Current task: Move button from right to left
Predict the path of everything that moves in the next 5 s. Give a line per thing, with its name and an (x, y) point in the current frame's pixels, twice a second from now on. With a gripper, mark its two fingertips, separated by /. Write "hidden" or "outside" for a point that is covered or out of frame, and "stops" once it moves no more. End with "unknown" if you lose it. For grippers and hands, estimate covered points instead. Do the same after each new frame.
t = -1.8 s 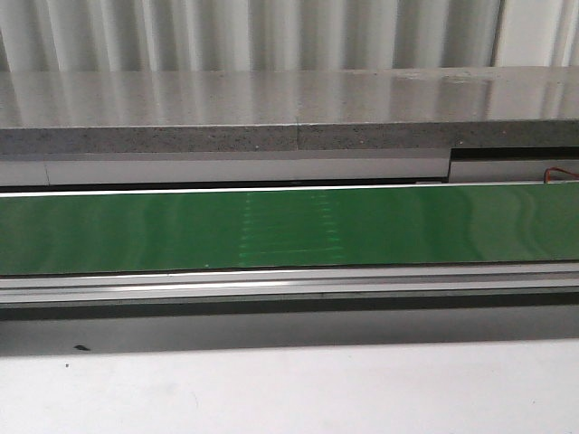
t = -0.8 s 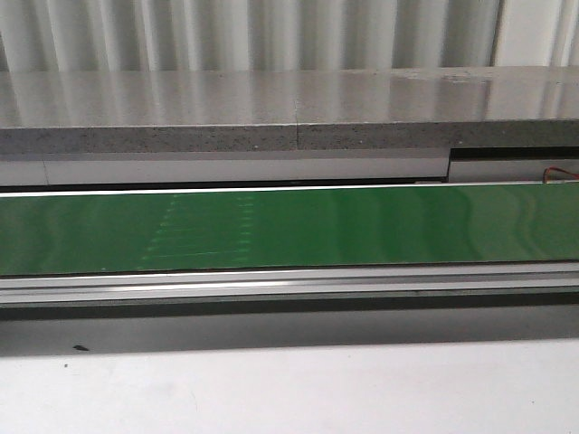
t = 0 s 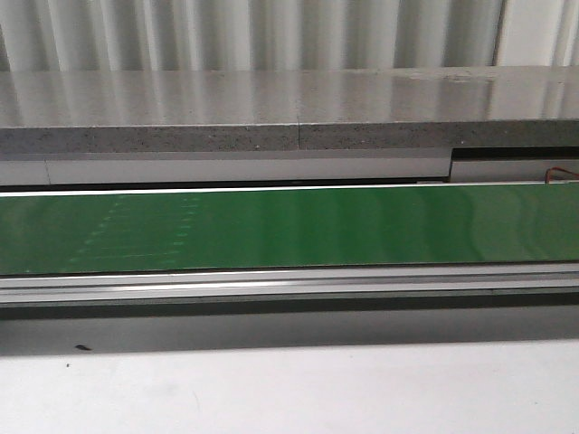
yellow push button with blue base: hidden hidden hidden hidden hidden hidden hidden hidden (567, 192) (534, 195) (492, 196)

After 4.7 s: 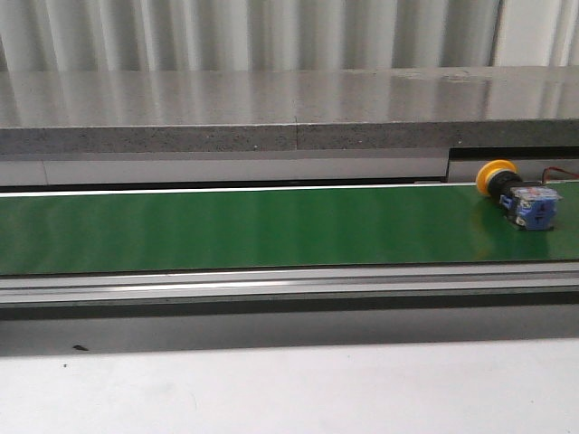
yellow push button with blue base: (518, 195) (475, 197) (435, 198) (394, 199) (355, 200) (316, 201) (276, 202) (235, 203) (194, 205) (172, 194) (113, 164)
robot's left gripper: outside outside outside outside outside outside outside/(5, 145) (124, 182)/(189, 165) (157, 235)/(219, 227) (152, 249)/(189, 247) (147, 190)/(181, 187)

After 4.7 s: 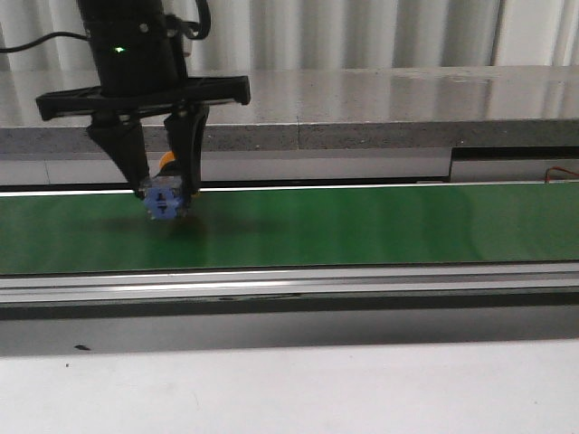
yellow push button with blue base: (168, 187) (76, 148) (2, 118) hidden hidden hidden hidden hidden hidden hidden hidden
robot's left gripper: (157, 226)/(193, 224) (101, 185)/(135, 183) outside outside outside outside outside outside outside outside outside

